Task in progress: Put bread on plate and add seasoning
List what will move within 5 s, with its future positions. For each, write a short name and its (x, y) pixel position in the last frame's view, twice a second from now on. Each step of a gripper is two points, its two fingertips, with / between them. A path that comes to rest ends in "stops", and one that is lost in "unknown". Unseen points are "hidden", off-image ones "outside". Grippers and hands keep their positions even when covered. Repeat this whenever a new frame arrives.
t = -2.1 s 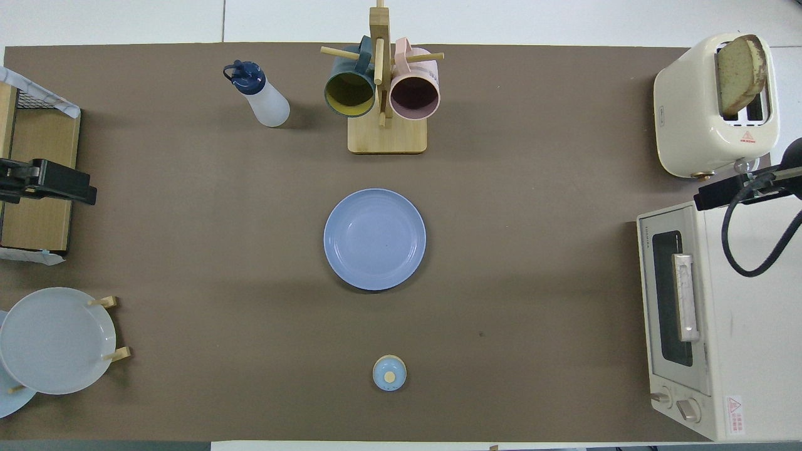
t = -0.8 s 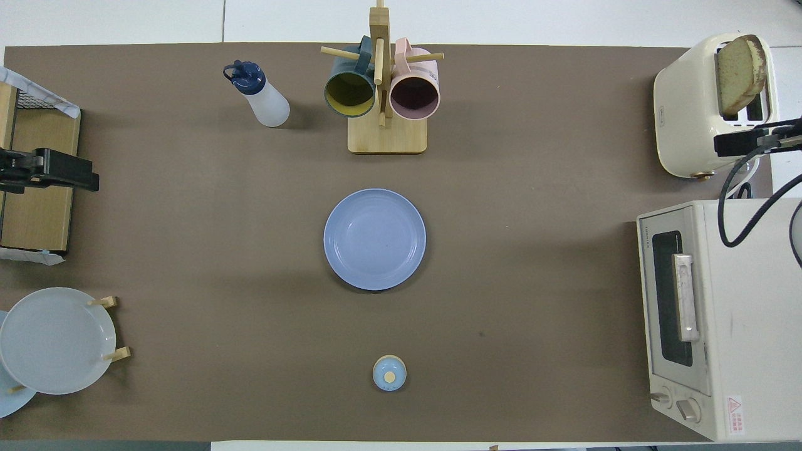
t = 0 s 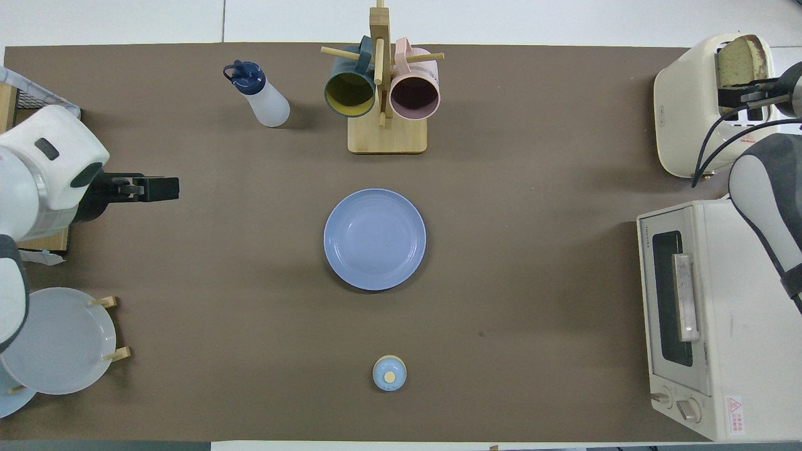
slice of bread: (741, 75) (744, 75) (749, 69) (692, 93) (553, 167) (484, 193) (371, 232) (367, 227) (364, 231) (374, 234) (386, 235)
robot's left gripper: (170, 182)/(108, 180) (224, 182)/(171, 180) (272, 170)/(225, 166) (287, 164)/(242, 160) (285, 145)/(240, 143) (289, 137)/(245, 138) (291, 117)/(246, 119) (288, 109)/(244, 111) (285, 99)/(240, 101) (279, 93)/(234, 96) (280, 89)/(238, 92)
robot's right gripper: (791, 73)/(730, 84) (777, 64)/(752, 71) (779, 58)/(773, 60) (711, 87)/(706, 90) (566, 152)/(562, 154) (447, 201)/(442, 203) (377, 232)/(373, 233) (373, 228)/(369, 229) (370, 237)/(367, 238) (388, 245)/(384, 245) (408, 234)/(404, 234)

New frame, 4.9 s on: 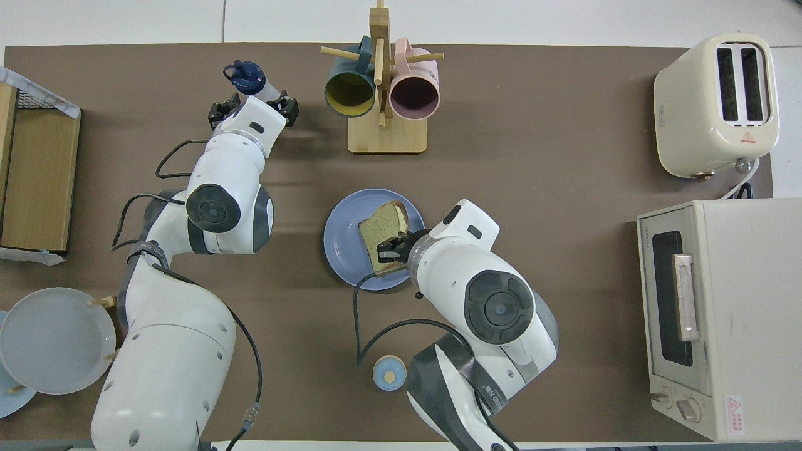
seasoning bottle with blue cap: (259, 95) (259, 93) (259, 91) (235, 83) (233, 107) (204, 168) (231, 212) (243, 247) (246, 258) (250, 262) (253, 264)
robot's left gripper: (281, 91)/(236, 94) (272, 86)/(249, 88) (265, 84)/(246, 86) (245, 76)/(225, 79) (239, 121)/(218, 115) (211, 195)/(196, 177) (234, 241)/(227, 218) (239, 268)/(234, 244) (241, 276)/(238, 251) (244, 278)/(241, 254) (249, 281)/(246, 257)
robot's right gripper: (404, 235)/(401, 236) (420, 234)/(396, 238) (430, 225)/(381, 232) (431, 227)/(381, 235) (412, 233)/(358, 233) (405, 229)/(348, 211) (372, 232)/(320, 209) (306, 232)/(262, 211) (298, 230)/(268, 216) (295, 239)/(271, 227) (297, 241)/(274, 230)

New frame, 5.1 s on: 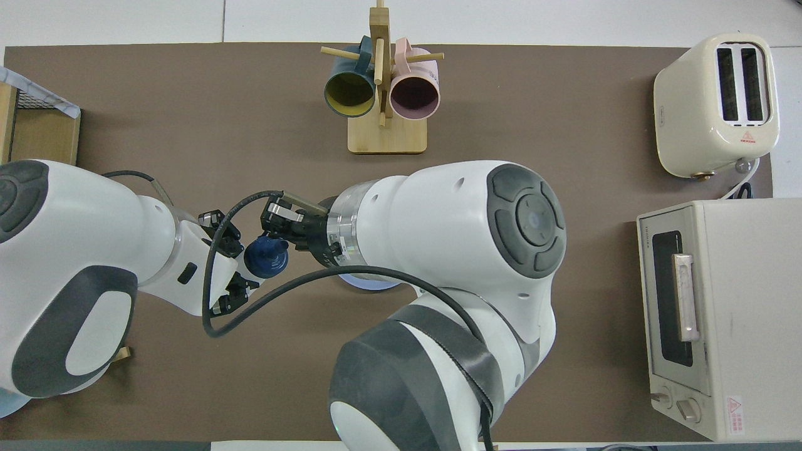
seasoning bottle with blue cap: (253, 264) (254, 264) (254, 264) (254, 264) (254, 262) (255, 260) (255, 258) (256, 259) (258, 262) (266, 263) (298, 261)
robot's left gripper: (250, 281)/(247, 257) (253, 280)/(249, 256) (253, 279)/(250, 255) (253, 279)/(250, 255) (253, 279)/(250, 255) (256, 275)/(252, 251) (254, 273)/(250, 249) (254, 274)/(250, 250) (257, 278)/(252, 254) (260, 278)/(255, 254) (283, 268)/(278, 243)
robot's right gripper: (298, 242)/(274, 231) (293, 248)/(271, 239) (291, 250)/(270, 240) (287, 246)/(274, 241) (285, 244)/(277, 241) (289, 238)/(281, 234) (286, 234)/(279, 229) (288, 219)/(282, 214) (306, 211)/(287, 195) (412, 191)/(360, 165) (622, 171)/(563, 167)

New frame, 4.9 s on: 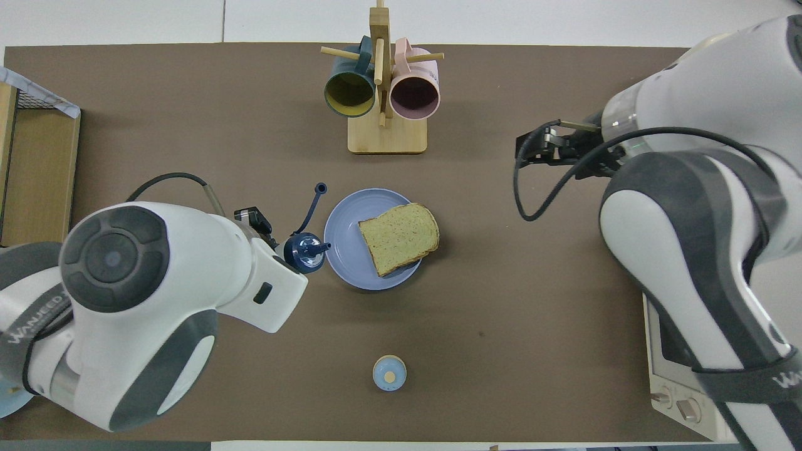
seasoning bottle with blue cap: (293, 261) (313, 261) (326, 255) (330, 243) (327, 235) (322, 215) (315, 202) (330, 222) (334, 229) (294, 190) (333, 221)
robot's left gripper: (277, 271)/(272, 246) (311, 261)/(308, 237) (320, 258)/(320, 235) (318, 244)/(323, 222) (317, 235)/(325, 214) (302, 206)/(313, 186) (290, 194)/(300, 174) (326, 231)/(337, 211) (293, 205)/(303, 185) (283, 192)/(292, 171) (334, 234)/(346, 215)
robot's right gripper: (574, 170)/(520, 160) (737, 189)/(665, 191) (754, 190)/(684, 194) (763, 203)/(694, 210) (771, 202)/(702, 207) (774, 201)/(704, 207) (787, 209)/(717, 212) stops

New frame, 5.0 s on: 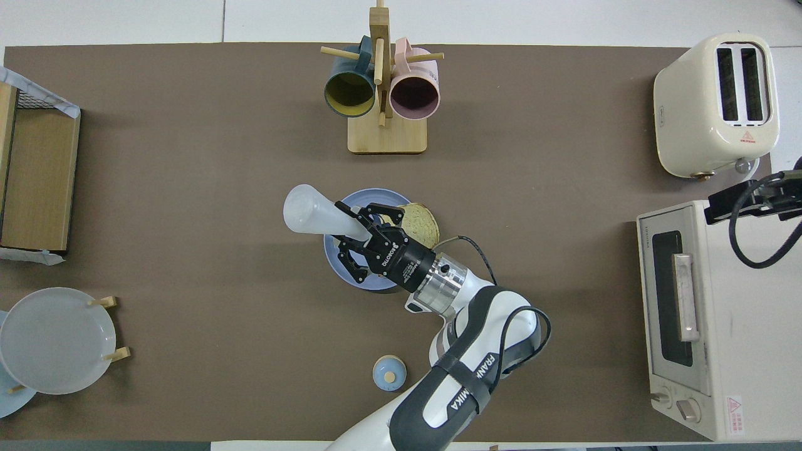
seasoning bottle with blue cap: (333, 222) (325, 217) (270, 173) (232, 145) (229, 112) (228, 98) (228, 108) (240, 117) (242, 113) (241, 105) (241, 99)
robot's left gripper: (332, 232)/(343, 212) (306, 215)/(315, 195) (244, 163)/(247, 141) (225, 145)/(218, 123) (212, 123)/(194, 106) (232, 99)/(211, 91) (237, 104)/(216, 103) (250, 112)/(230, 111) (254, 99)/(234, 98) (252, 93)/(232, 91) (242, 94)/(224, 91)

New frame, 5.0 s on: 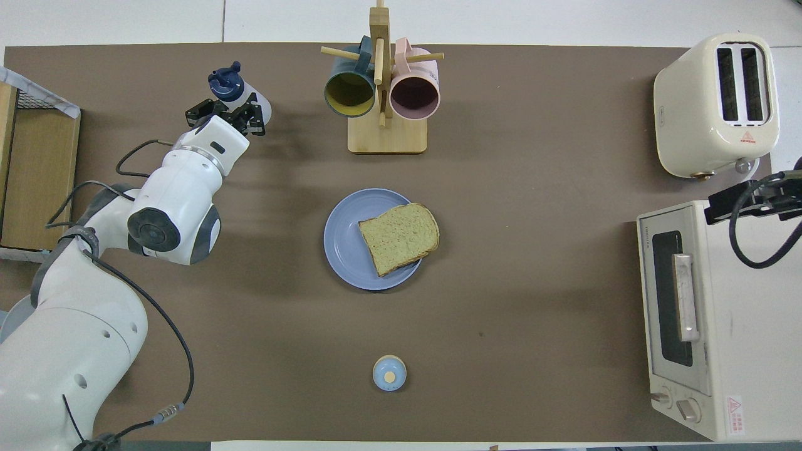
robot's left gripper: (242, 94)/(224, 91) (251, 98)/(214, 93) (255, 104)/(210, 97) (249, 120)/(204, 114) (238, 146)/(190, 141) (275, 179)/(227, 176) (259, 183)/(204, 183) (212, 168)/(145, 173) (138, 158)/(63, 163) (69, 188)/outside (97, 210)/(27, 214)

